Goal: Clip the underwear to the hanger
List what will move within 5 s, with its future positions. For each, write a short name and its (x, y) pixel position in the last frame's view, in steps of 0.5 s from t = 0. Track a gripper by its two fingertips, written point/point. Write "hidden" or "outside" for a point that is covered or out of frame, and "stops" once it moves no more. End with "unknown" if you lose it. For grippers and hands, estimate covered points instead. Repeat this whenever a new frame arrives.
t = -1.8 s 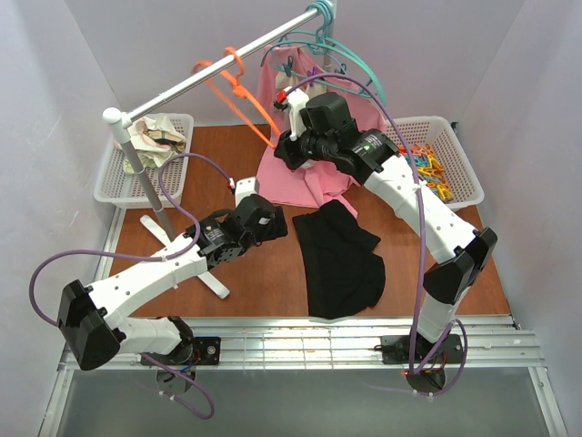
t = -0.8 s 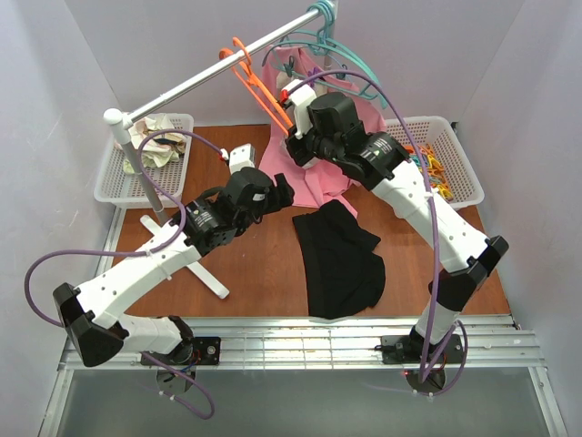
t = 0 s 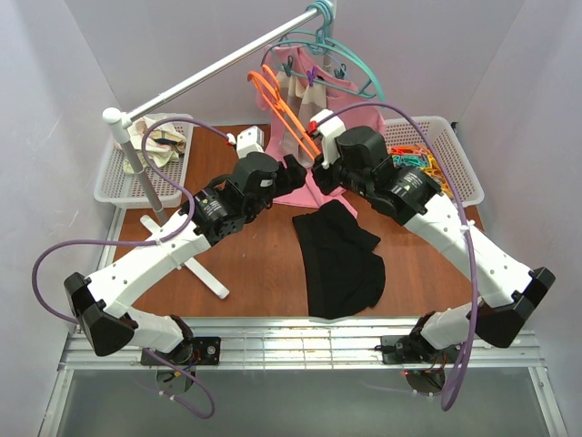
orange plastic hanger: (285, 115) (292, 150) (290, 156) (291, 161) (283, 197) (290, 198) (296, 193) (286, 211) (303, 228) (301, 245) (297, 258)
left gripper: (305, 178)/(291, 156) (309, 157)/(289, 140) (307, 162)/(292, 148) (305, 168)/(297, 159) (300, 206)/(298, 201) (306, 216)/(305, 211) (312, 213)/(311, 209) (313, 226)/(311, 220) (303, 249)/(284, 232) (292, 263)/(279, 243) (285, 272)/(276, 251)
right gripper: (314, 168)/(318, 162) (321, 198)/(326, 193) (316, 205)/(322, 199) (314, 212)/(319, 206) (340, 237)/(332, 219) (330, 247)/(325, 225) (311, 245)/(311, 226) (313, 242)/(313, 226) (321, 241)/(320, 234) (317, 253)/(316, 245) (312, 264)/(311, 256)

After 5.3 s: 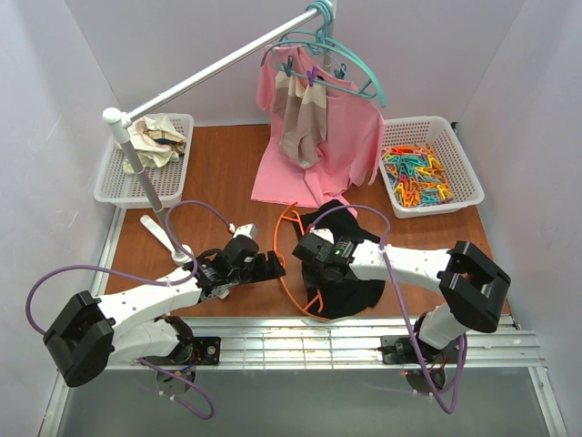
left gripper: (285, 274)/(276, 252) (285, 272)/(276, 250) (286, 270)/(277, 248) (286, 268)/(277, 247) (287, 266)/(278, 245) (287, 264)/(279, 243) (288, 262)/(279, 241) (288, 260)/(280, 239) (289, 258)/(280, 237) stops
right gripper: (308, 270)/(306, 261) (315, 272)/(315, 264) (322, 274)/(324, 267) (329, 276)/(333, 270) (336, 277)/(341, 273) (342, 279)/(350, 276) (349, 281)/(359, 279) (356, 283)/(367, 281) (363, 284)/(376, 284) (370, 286)/(385, 287) (376, 288)/(394, 290)

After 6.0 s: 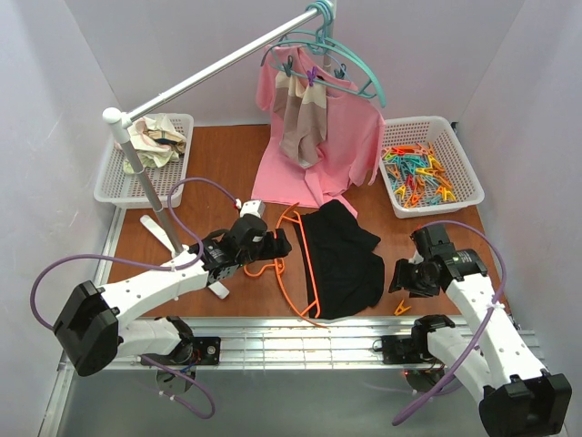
orange clothespin: (402, 308) (402, 308) (402, 308) (402, 308) (400, 308) (396, 306) (389, 296) (386, 269) (362, 238) (334, 218) hidden
left gripper: (291, 250)/(283, 229) (291, 256)/(284, 234) (293, 254)/(286, 233) (296, 251)/(290, 229) (297, 248)/(291, 226) (295, 247)/(289, 225) (293, 241)/(287, 219) (298, 234)/(293, 212) (311, 236)/(307, 214) (331, 236)/(325, 215) (335, 229)/(328, 211)
right gripper: (390, 291)/(411, 296) (388, 297)/(408, 301) (390, 299)/(410, 303) (388, 300)/(410, 306) (386, 300)/(407, 307) (385, 299)/(403, 305) (385, 288)/(395, 292) (381, 261)/(390, 265) (358, 231)/(366, 234) (328, 212)/(336, 215) (322, 211)/(330, 216)

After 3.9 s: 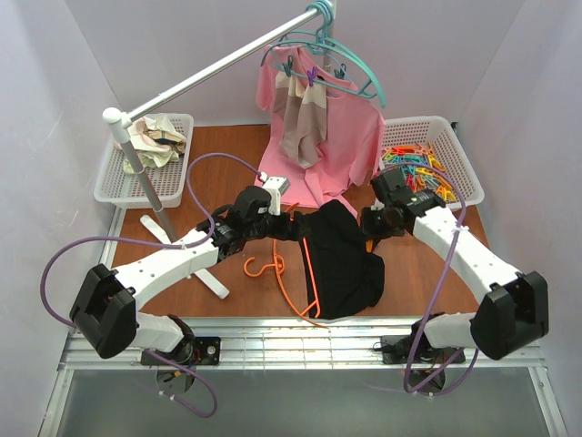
orange clothespin: (369, 243) (334, 218) hidden hidden (330, 218) (329, 208) (331, 231) (332, 237) (333, 242) stops
left gripper: (306, 236)/(303, 214) (330, 238)/(324, 217) (336, 229)/(328, 210) (333, 229)/(326, 212) (333, 227)/(329, 216) (332, 217)/(328, 206) (331, 238)/(326, 224) (311, 235)/(310, 222) (292, 231)/(295, 221) stops
right gripper: (365, 236)/(374, 239) (329, 212)/(337, 215) (323, 211)/(331, 216) (321, 212)/(328, 217) (324, 213)/(332, 219) (342, 211)/(346, 224) (343, 227)/(346, 245) (342, 230)/(346, 248) (340, 234)/(346, 252) (332, 239)/(342, 249) (325, 243)/(339, 245)

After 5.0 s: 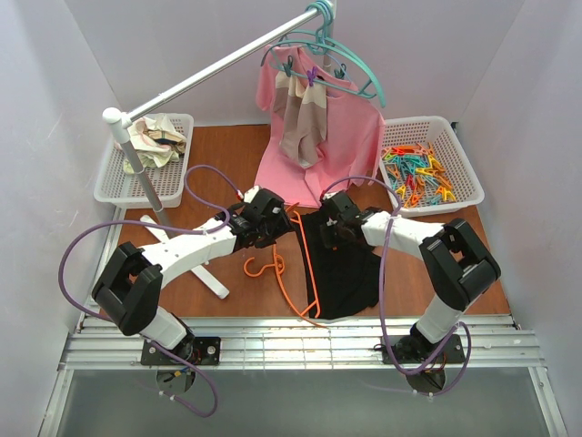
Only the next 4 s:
orange clothespin: (333, 242) (333, 242) hidden hidden (313, 239) (307, 244) (306, 243) (306, 244) (307, 249)
left gripper: (290, 231)/(293, 222) (289, 231)/(292, 223) (288, 230)/(291, 224) (291, 222)/(292, 217) (296, 224)/(295, 220) (301, 239)/(300, 234) stops
right gripper: (325, 243)/(339, 245) (326, 248)/(338, 244) (327, 249)/(336, 245) (322, 241)/(329, 243) (315, 239)/(320, 243) (307, 242)/(311, 247) (305, 243)/(309, 248) (305, 243)/(309, 248) (305, 238)/(311, 245)

